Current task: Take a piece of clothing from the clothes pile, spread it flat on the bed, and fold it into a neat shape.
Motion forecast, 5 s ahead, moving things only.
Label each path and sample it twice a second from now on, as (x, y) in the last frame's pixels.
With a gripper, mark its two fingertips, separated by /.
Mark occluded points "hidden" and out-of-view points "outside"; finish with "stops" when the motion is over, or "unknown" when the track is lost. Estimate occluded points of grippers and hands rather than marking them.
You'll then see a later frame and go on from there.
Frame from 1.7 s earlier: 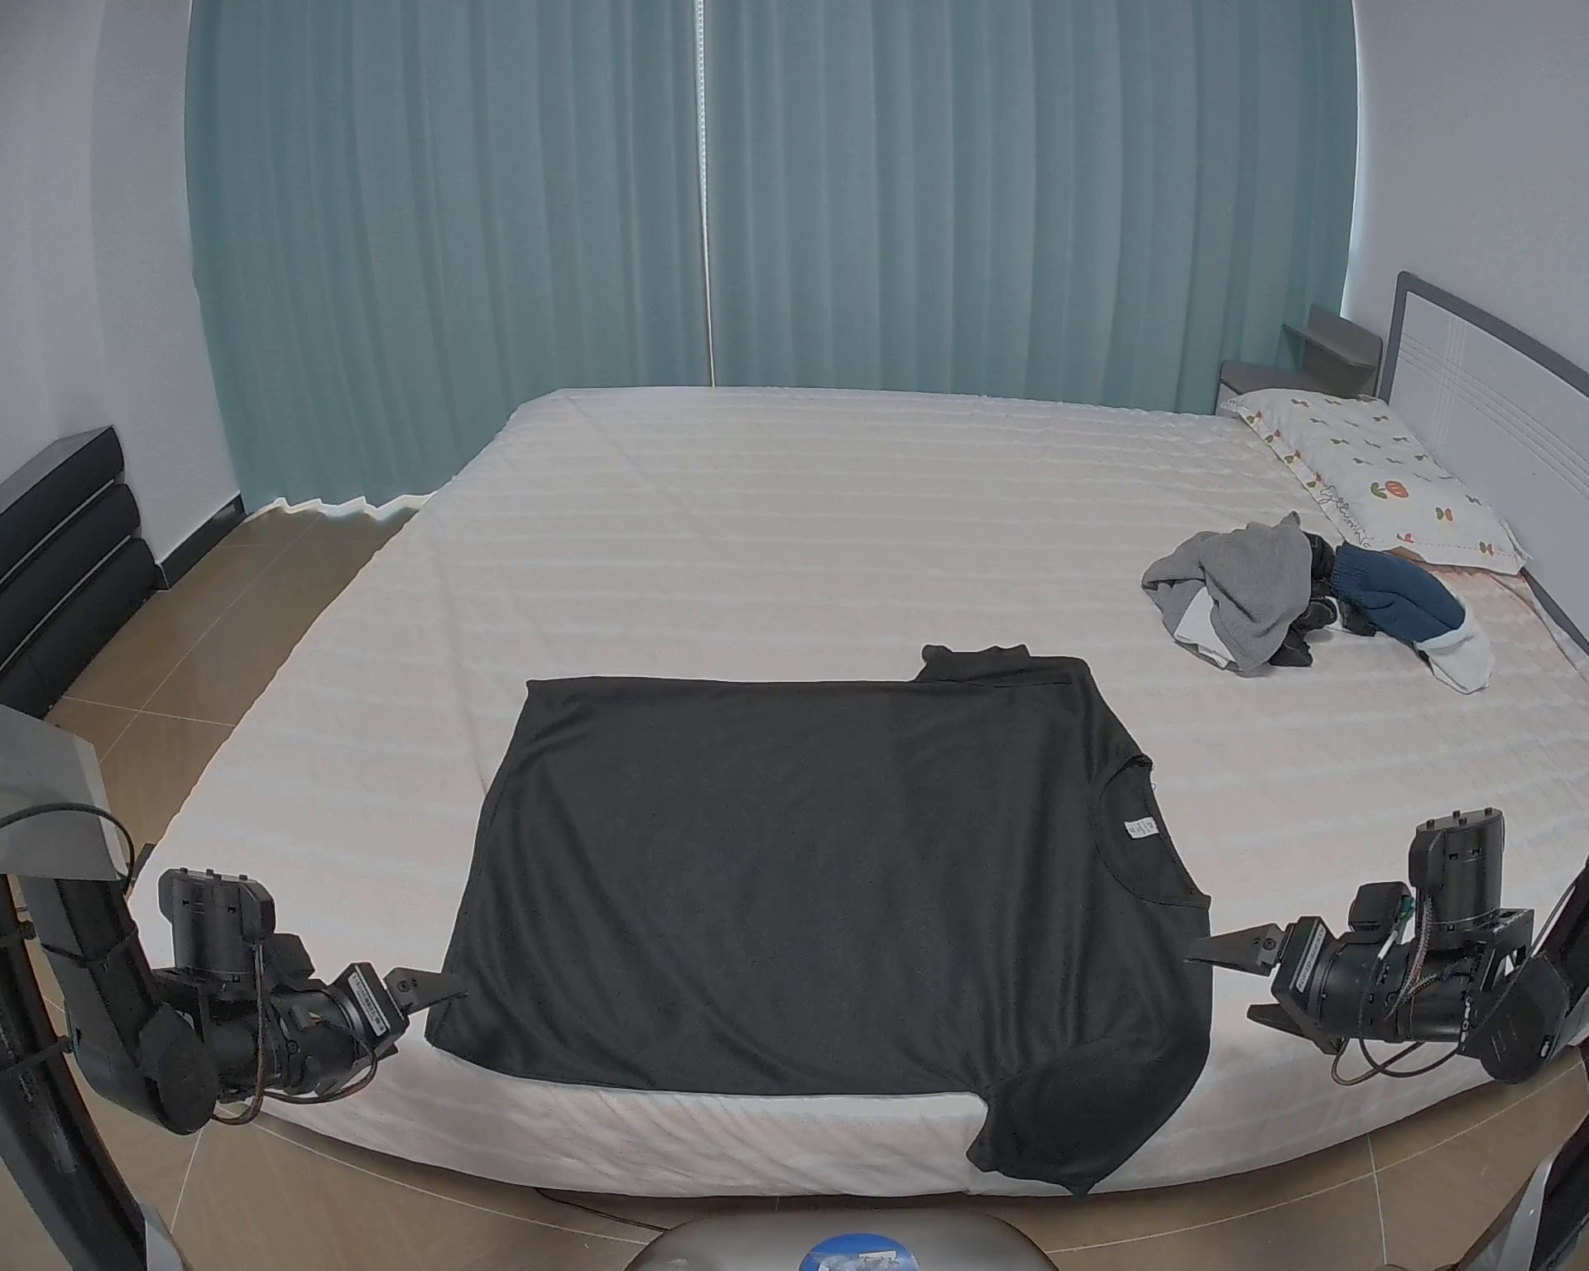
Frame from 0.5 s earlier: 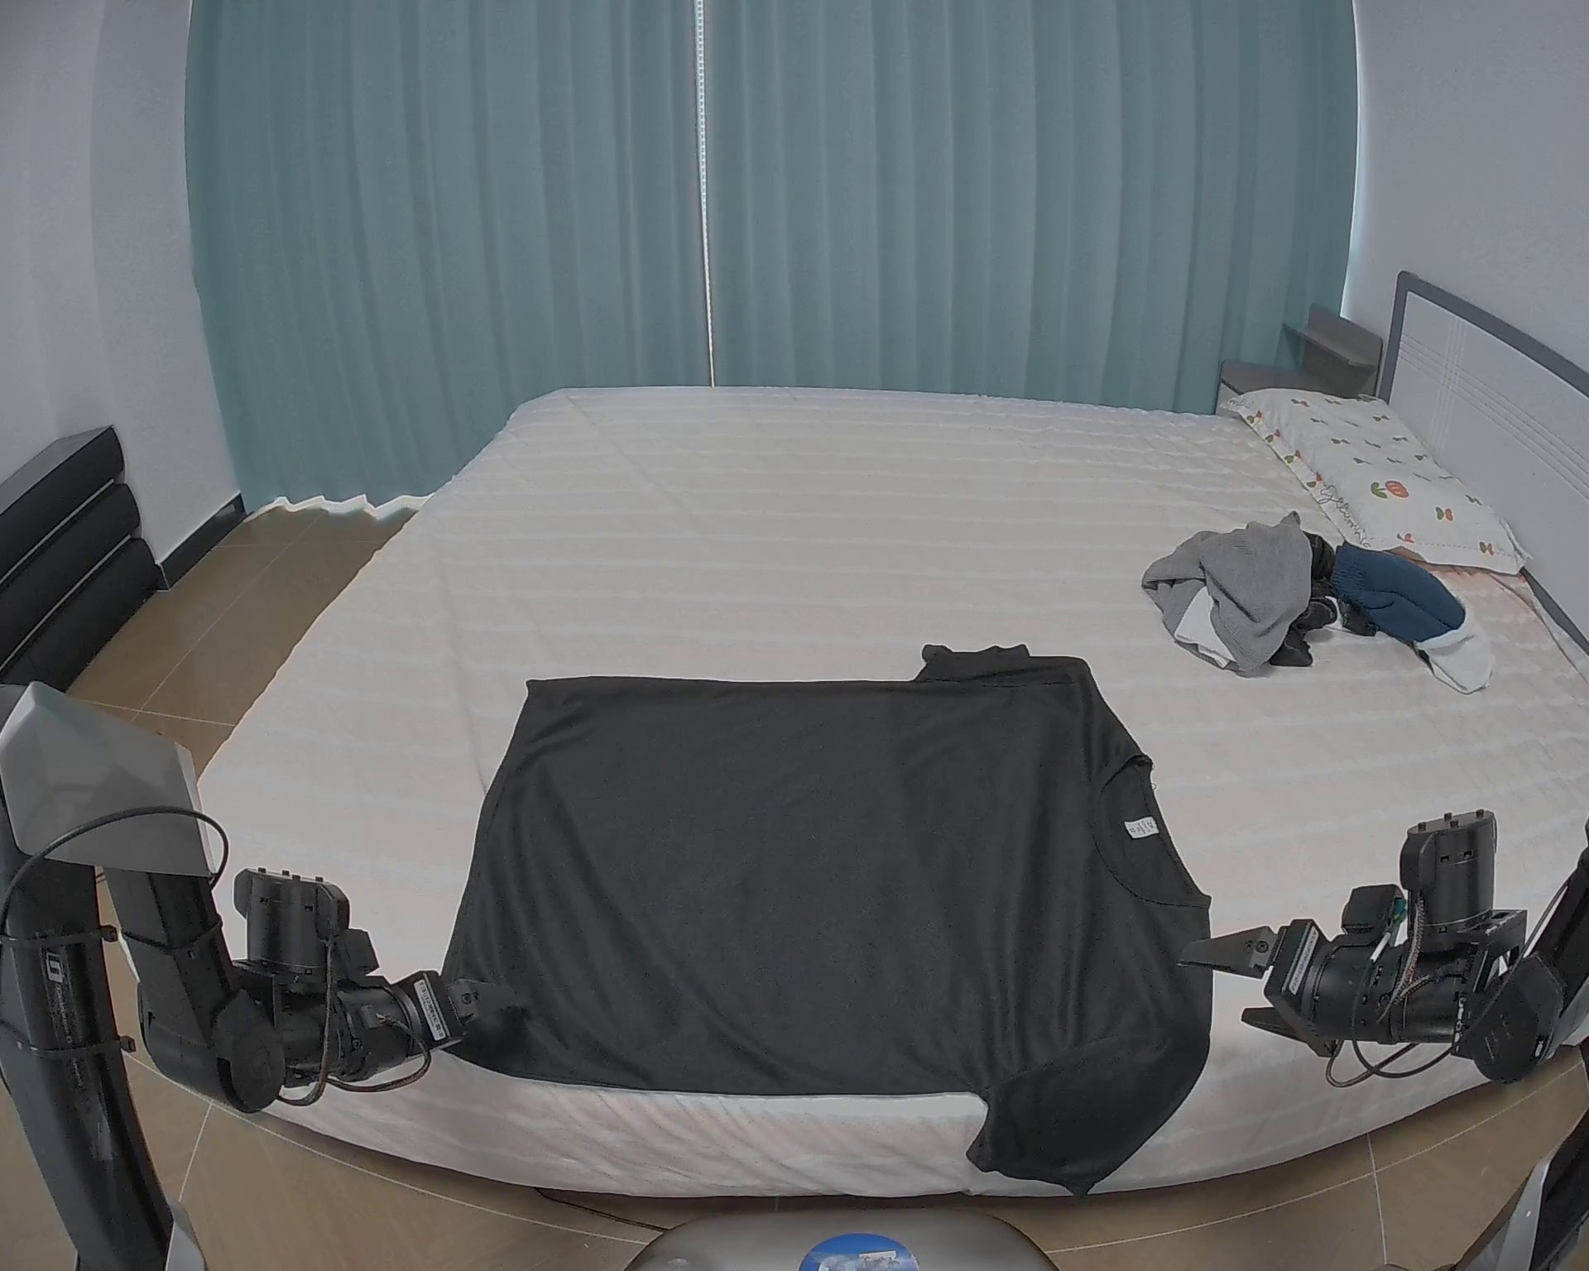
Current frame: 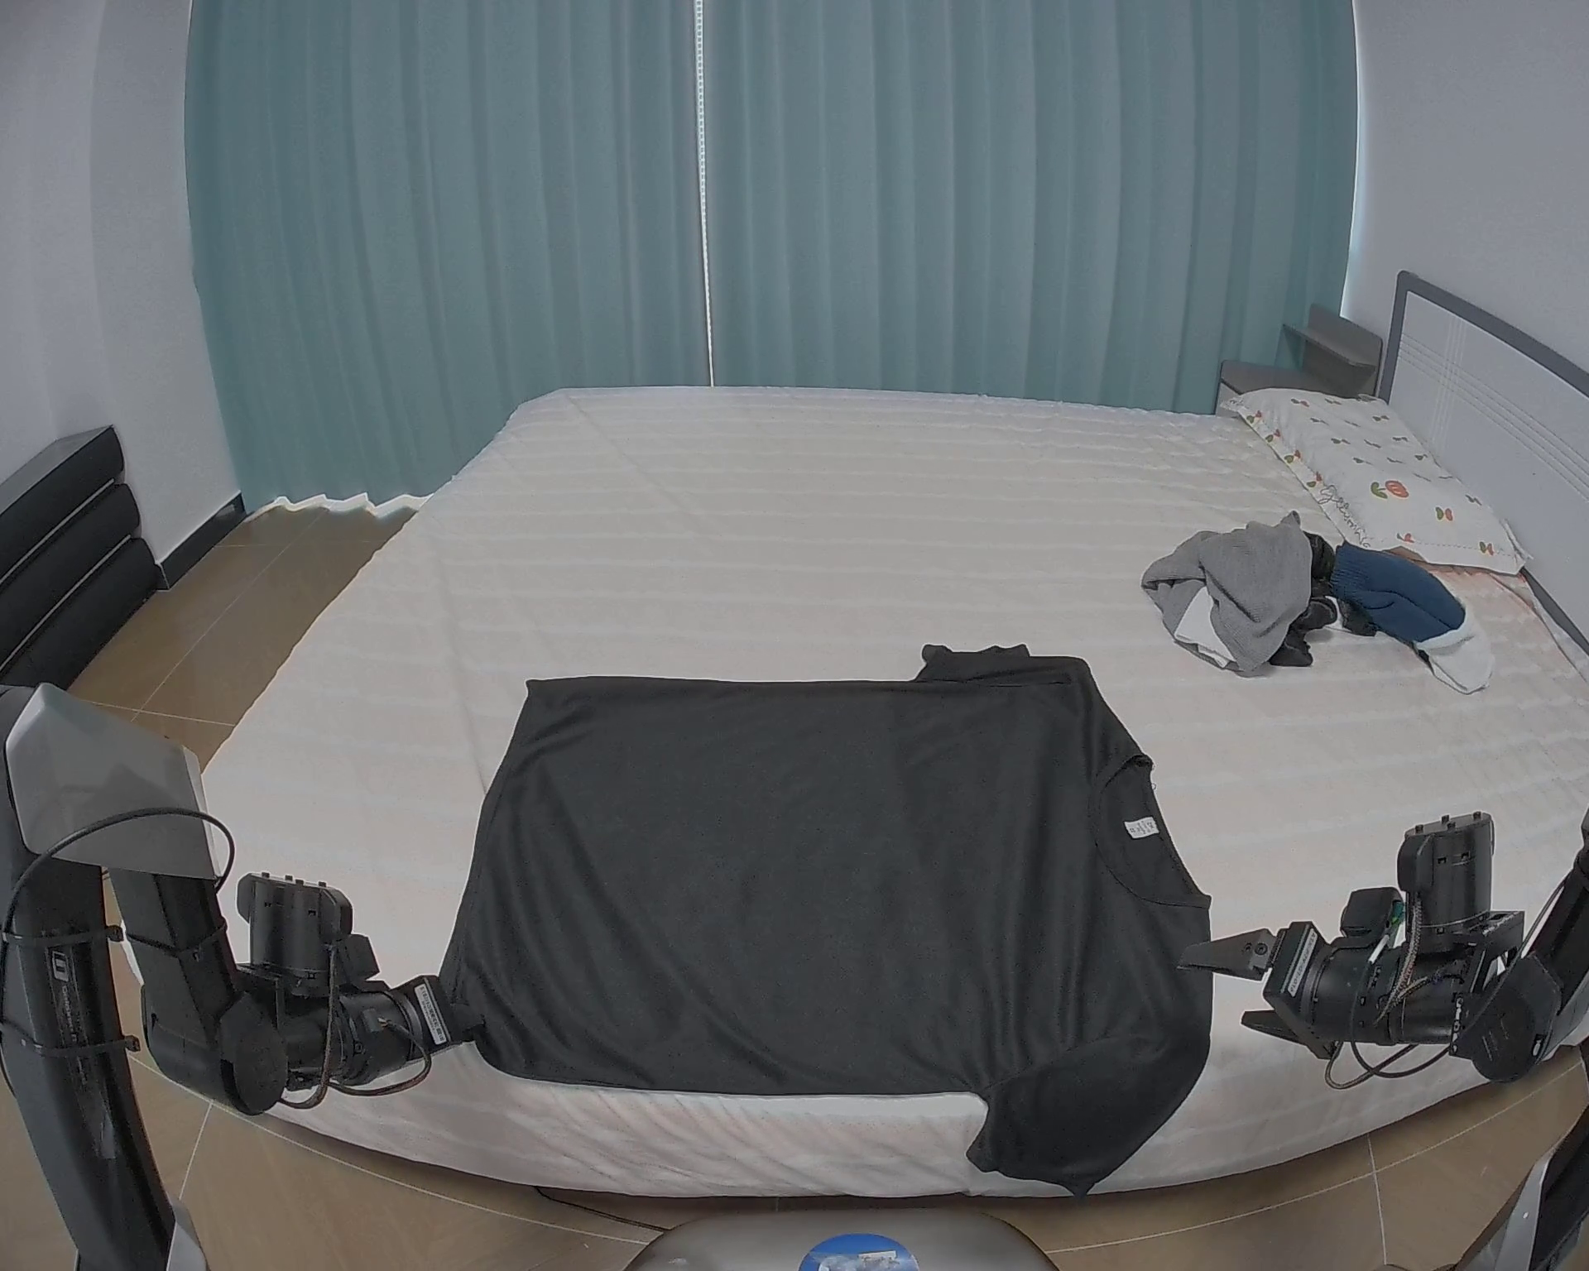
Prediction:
robot's left gripper: (460, 1026)/(471, 1021) (438, 1035)/(443, 1032) (416, 1018)/(421, 1015) (416, 1007)/(421, 1004) (430, 1019)/(434, 1017) stops
robot's right gripper: (1191, 946)/(1249, 1005) (1192, 947)/(1251, 1003) (1180, 947)/(1244, 998) (1162, 934)/(1204, 969) (1181, 886)/(1185, 890) (1149, 837)/(1170, 856) (1163, 886)/(1215, 943) (1155, 991)/(1212, 1022) (1133, 1007)/(1191, 1034) (1168, 1010)/(1172, 1013) (1206, 1027)/(1209, 1029)

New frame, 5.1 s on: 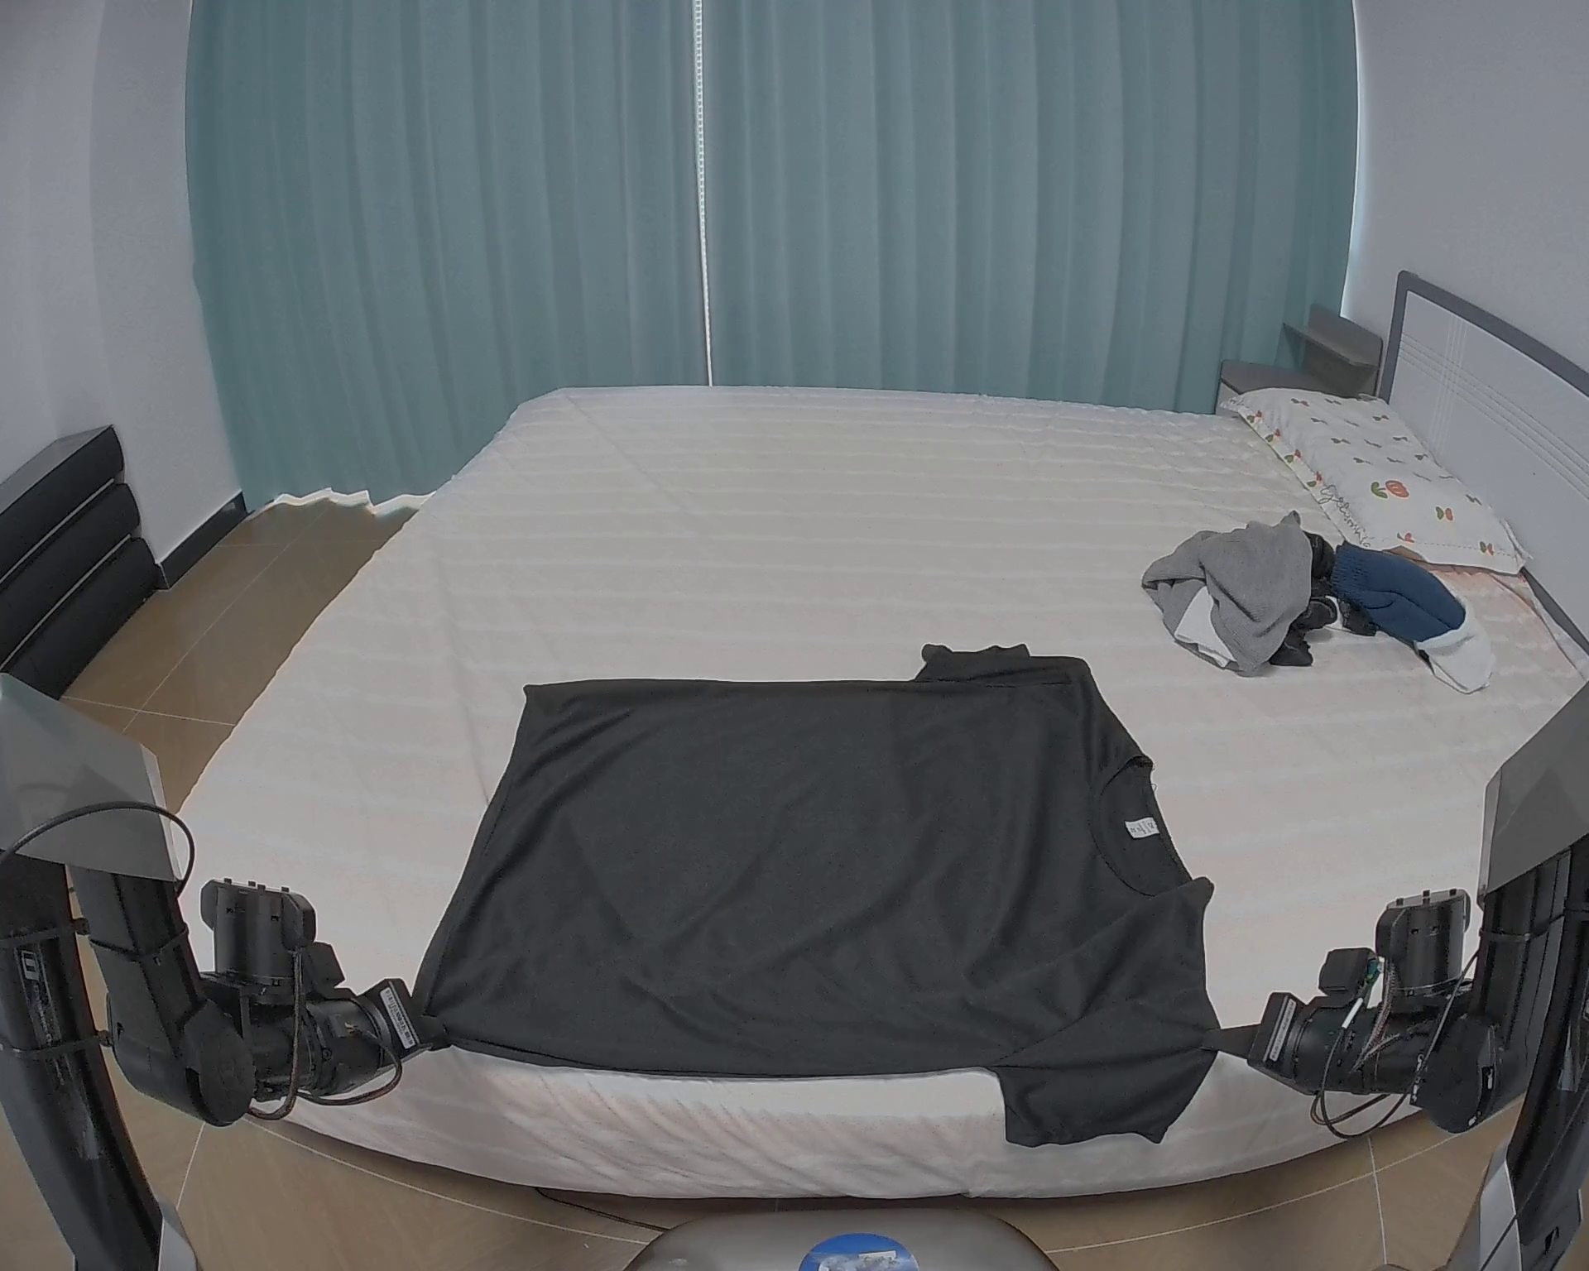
black t-shirt: (834, 881) (839, 889) (844, 921) (844, 946) (849, 971) (852, 983) (852, 924) (852, 906) stops
robot's left gripper: (435, 1032)/(440, 1029) (425, 1045)/(430, 1043) (414, 1094)/(420, 1094) (414, 1137)/(420, 1138) (398, 1155)/(405, 1156) (391, 1152)/(397, 1153) (412, 1002)/(418, 1001) (404, 944)/(410, 942) (410, 945)/(416, 944) (437, 937)/(443, 935) (454, 933)/(460, 931)
robot's right gripper: (1215, 1027)/(1219, 1029) (1236, 1077)/(1239, 1078) (1254, 1106)/(1258, 1107) (1270, 1119)/(1274, 1119) (1292, 1145)/(1297, 1145) (1309, 1133)/(1313, 1132) (1301, 980)/(1305, 981) (1279, 933)/(1283, 934) (1273, 921)/(1277, 922) (1239, 906)/(1244, 908) (1192, 884)/(1196, 885)

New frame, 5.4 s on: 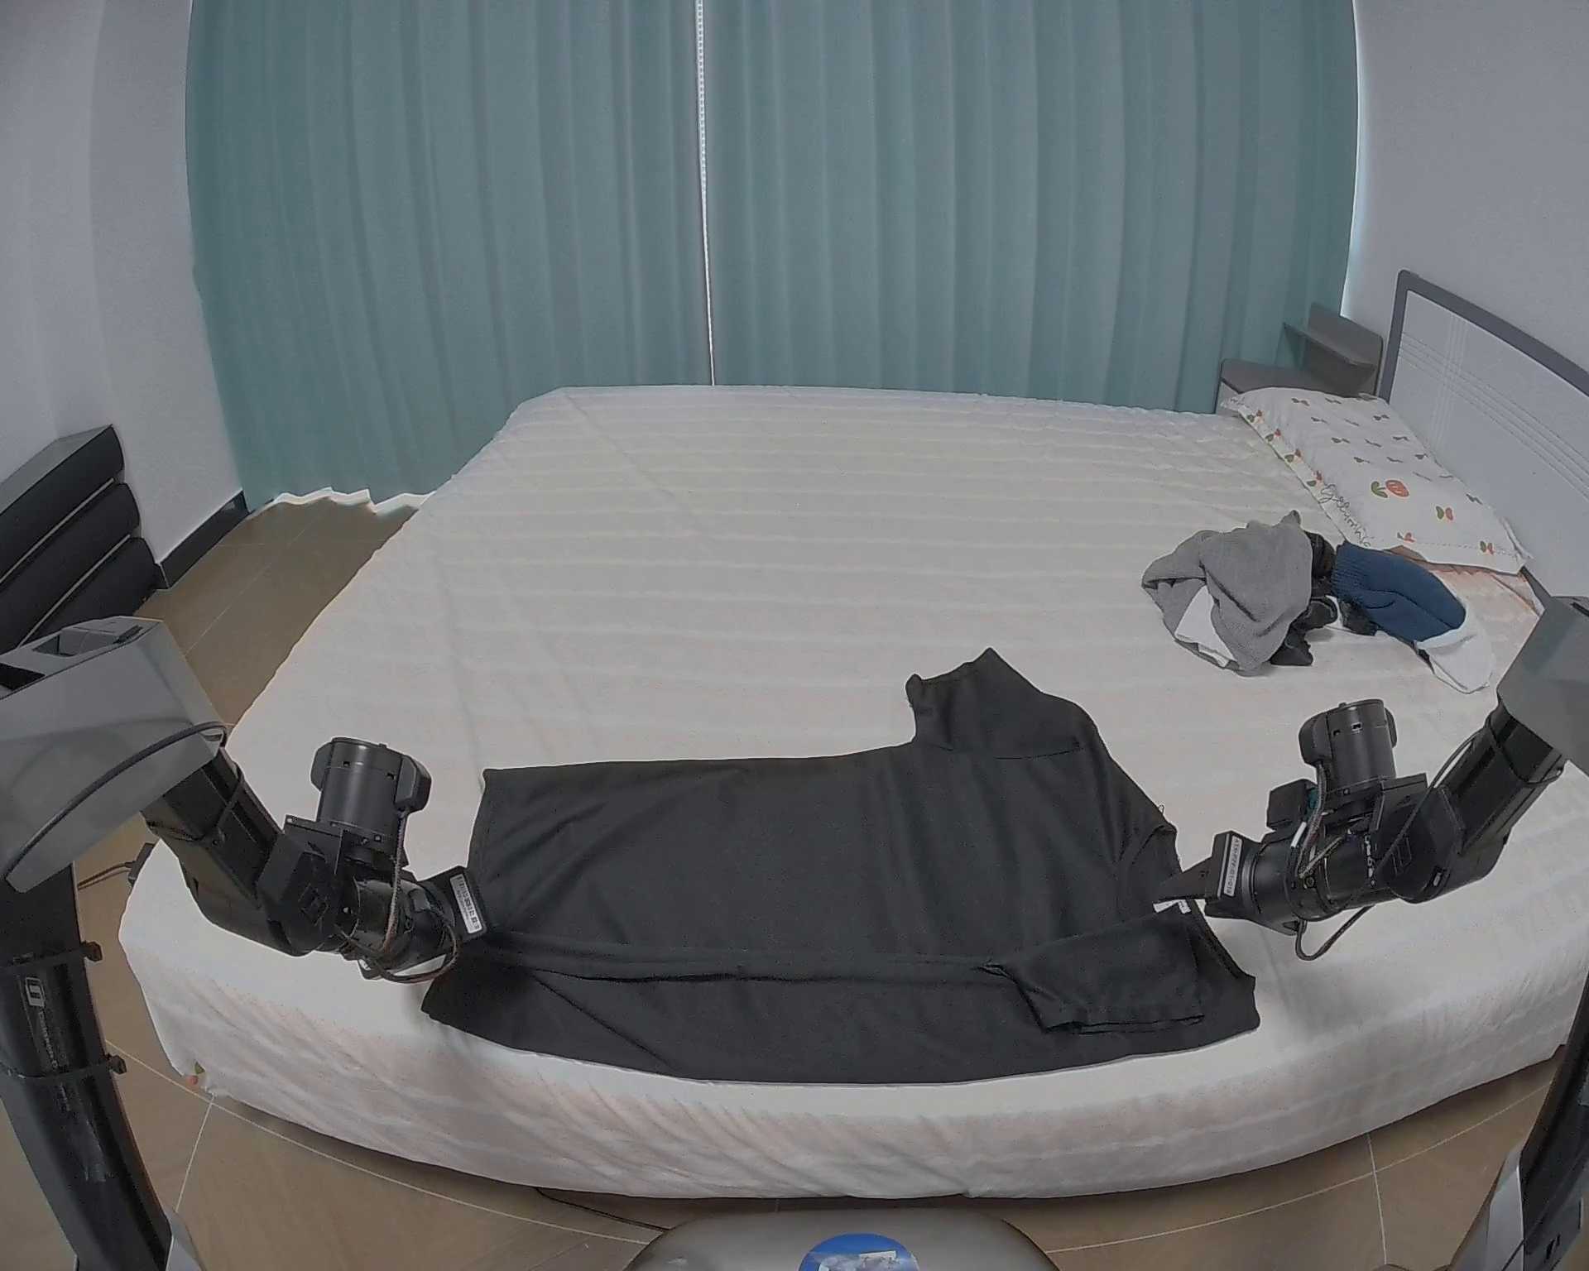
black t-shirt: (849, 904) (849, 904) (857, 918) (866, 932) (874, 946) stops
robot's left gripper: (427, 947)/(499, 919) (396, 950)/(486, 898) (400, 964)/(476, 891) (403, 974)/(479, 902) (421, 999)/(503, 931) (456, 1029)/(545, 967) (491, 933)/(558, 844) (459, 934)/(531, 858) (486, 928)/(566, 862) (506, 936)/(598, 890) (542, 933)/(550, 929)
robot's right gripper: (1158, 880)/(1216, 903) (1179, 880)/(1252, 924) (1178, 893)/(1237, 949) (1173, 902)/(1233, 958) stops

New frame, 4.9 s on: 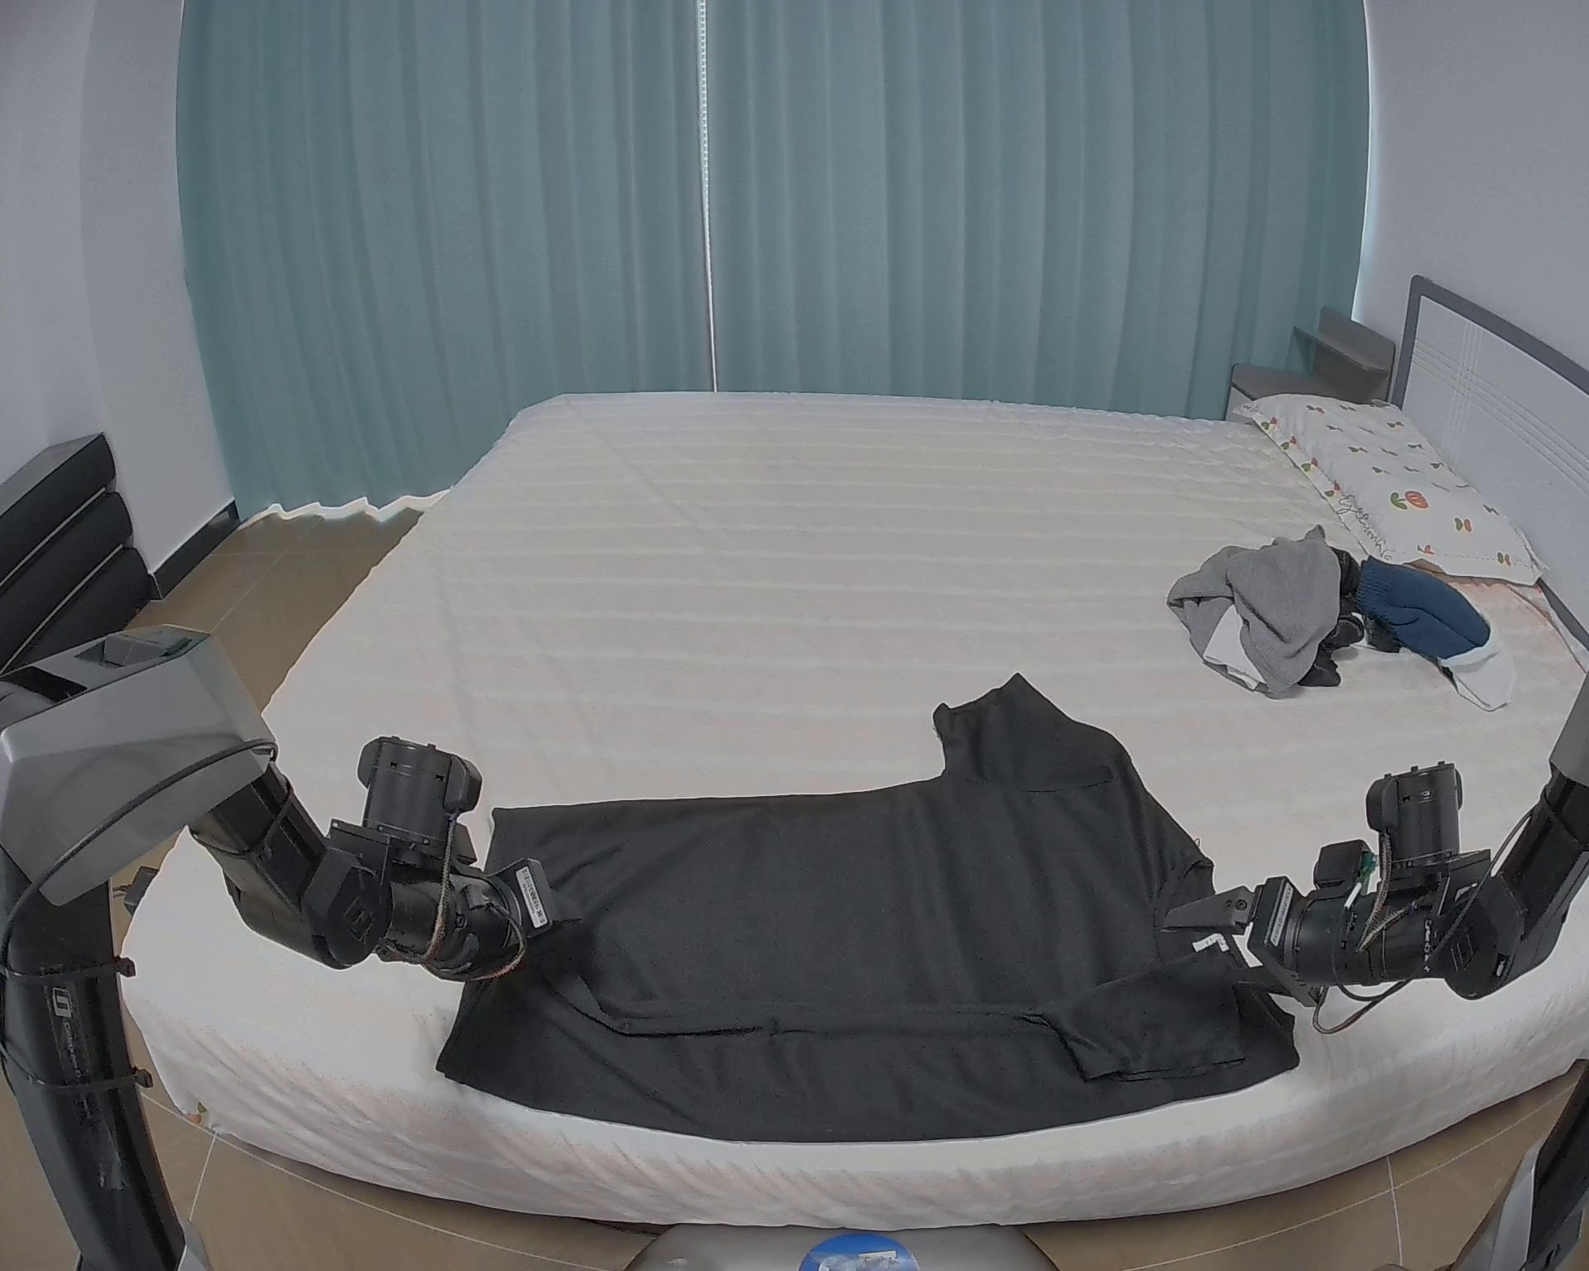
robot's left gripper: (536, 934)/(564, 920) (510, 929)/(516, 927) (489, 930)/(495, 928) (489, 938)/(495, 935) (488, 938)/(493, 935) (488, 938)/(493, 935) (488, 938)/(493, 935) (487, 940)/(492, 937) (483, 944)/(488, 941) (478, 947)/(504, 929) (437, 948)/(517, 881)
robot's right gripper: (1172, 911)/(1232, 964) (1173, 901)/(1233, 954) (1176, 890)/(1242, 934) (1182, 912)/(1247, 935) (1163, 919)/(1229, 934) (1157, 925)/(1221, 937) (1187, 937)/(1208, 941) (1212, 927)/(1215, 928) (1225, 893)/(1228, 894) (1212, 899)/(1229, 906) (1211, 877)/(1262, 921)

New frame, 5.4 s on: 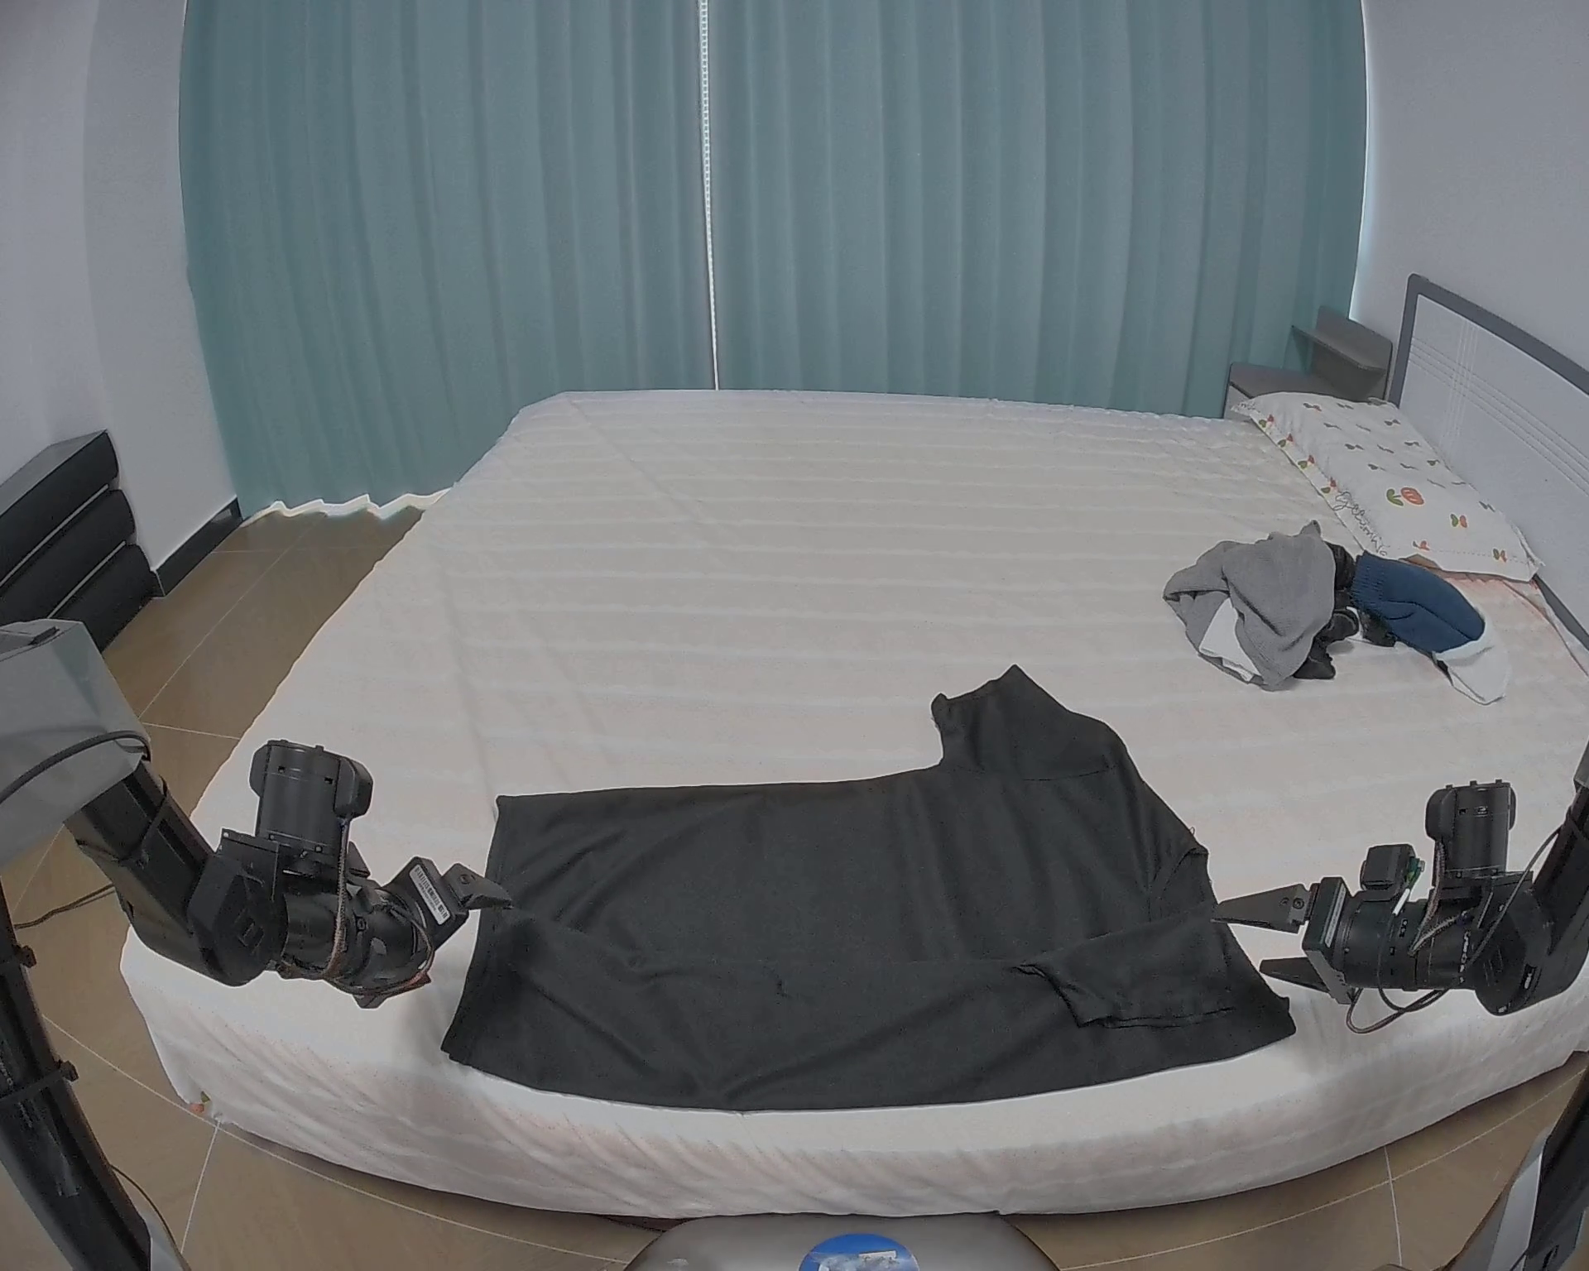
robot's left gripper: (433, 978)/(511, 906) (455, 959)/(538, 918) (469, 987)/(548, 957) (484, 1010)/(489, 1009) (469, 1038)/(473, 1037) (417, 1026)/(500, 996) (465, 938)/(532, 864) (485, 950)/(561, 884) (508, 933)/(533, 911) (490, 916)/(494, 912) (482, 912)/(486, 908)
robot's right gripper: (1225, 902)/(1268, 956) (1232, 909)/(1274, 963) (1226, 913)/(1268, 967) (1230, 909)/(1272, 964) (1231, 909)/(1273, 963) (1231, 910)/(1273, 965) (1229, 911)/(1271, 966) (1225, 915)/(1268, 969) (1241, 902)/(1282, 958) (1199, 886)/(1252, 936) (1173, 873)/(1230, 914)

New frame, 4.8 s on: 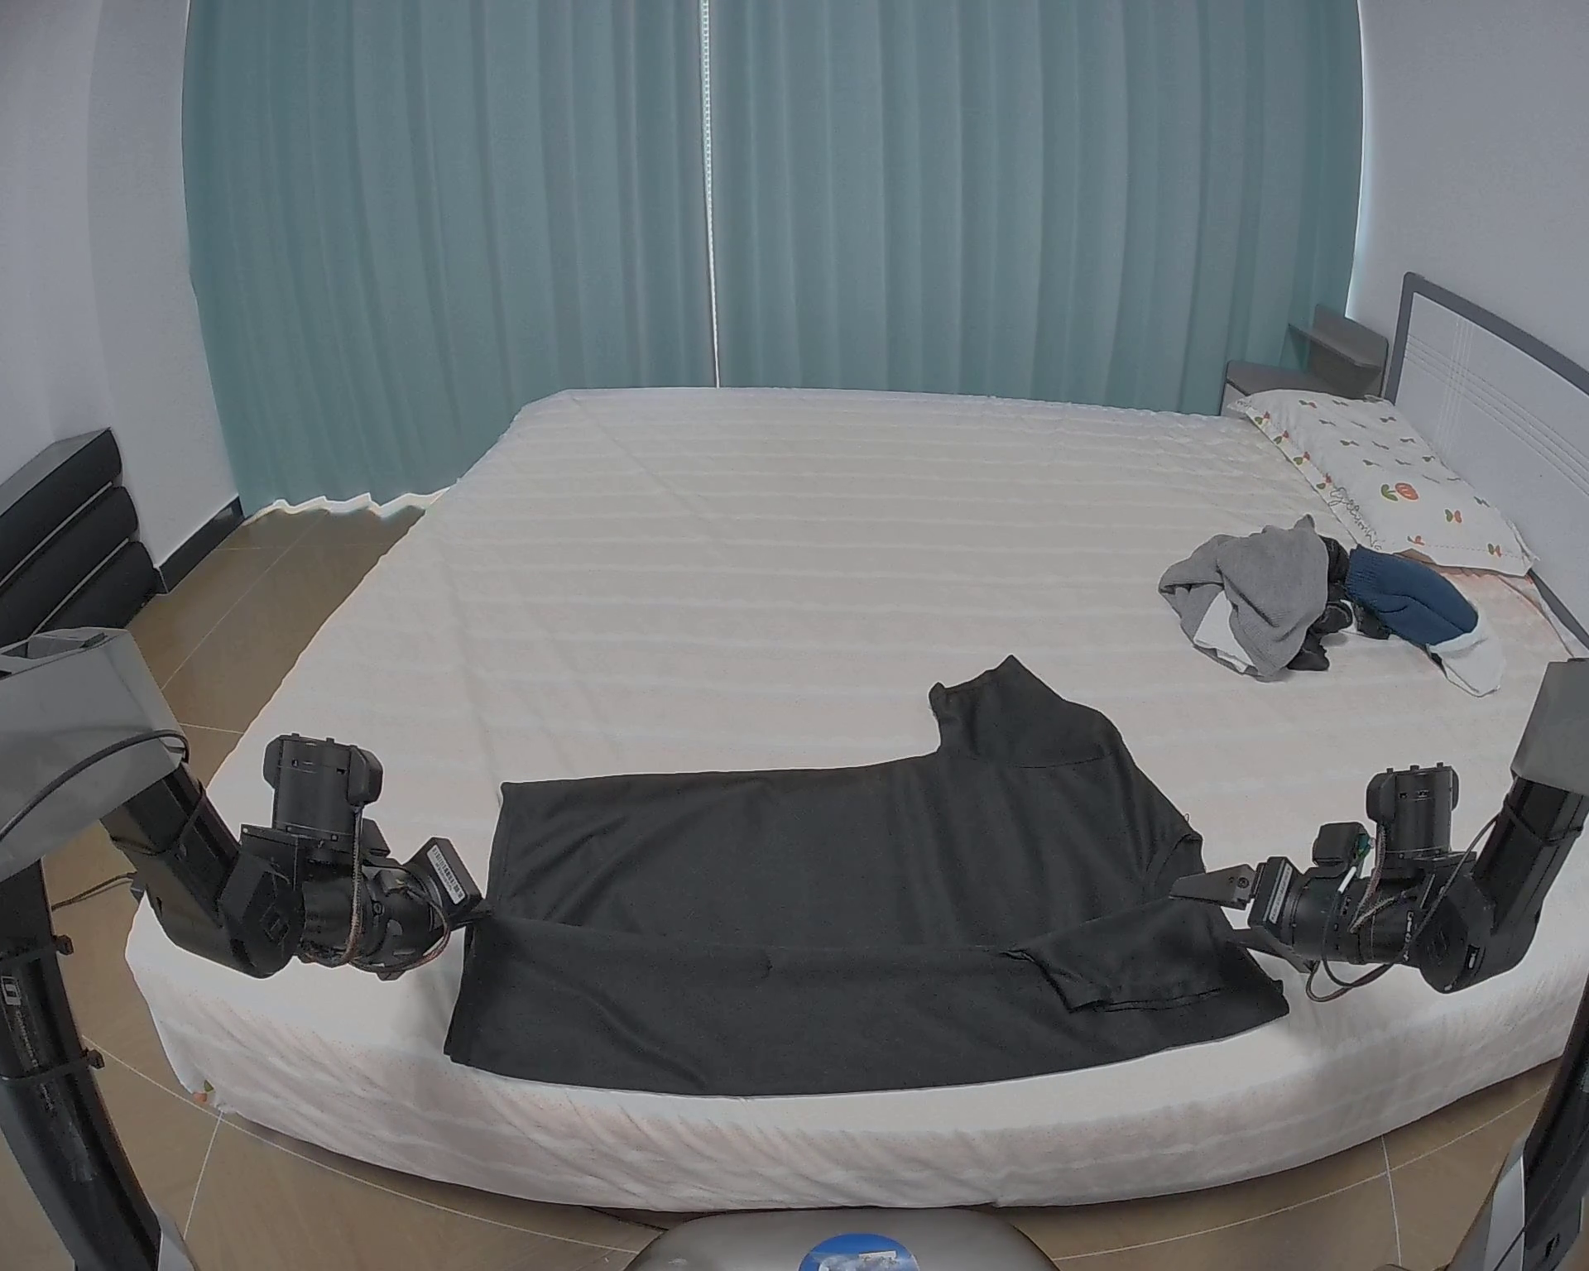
robot's left gripper: (481, 913)/(485, 909) (483, 914)/(487, 910) (484, 915)/(488, 911) (483, 916)/(487, 912) (462, 914)/(467, 910) (428, 932)/(432, 929) (419, 975)/(424, 972) (421, 993)/(426, 990) (444, 960)/(448, 957) (467, 952)/(471, 949) (451, 970)/(508, 931)
robot's right gripper: (1179, 877)/(1234, 923) (1164, 850)/(1220, 889) (1152, 864)/(1207, 896) (1194, 896)/(1197, 897) (1249, 883)/(1251, 885) (1296, 902)/(1298, 904) (1319, 954)/(1321, 955) (1321, 970)/(1324, 972) (1281, 923)/(1284, 924) (1226, 912)/(1229, 914) (1204, 898)/(1219, 907)

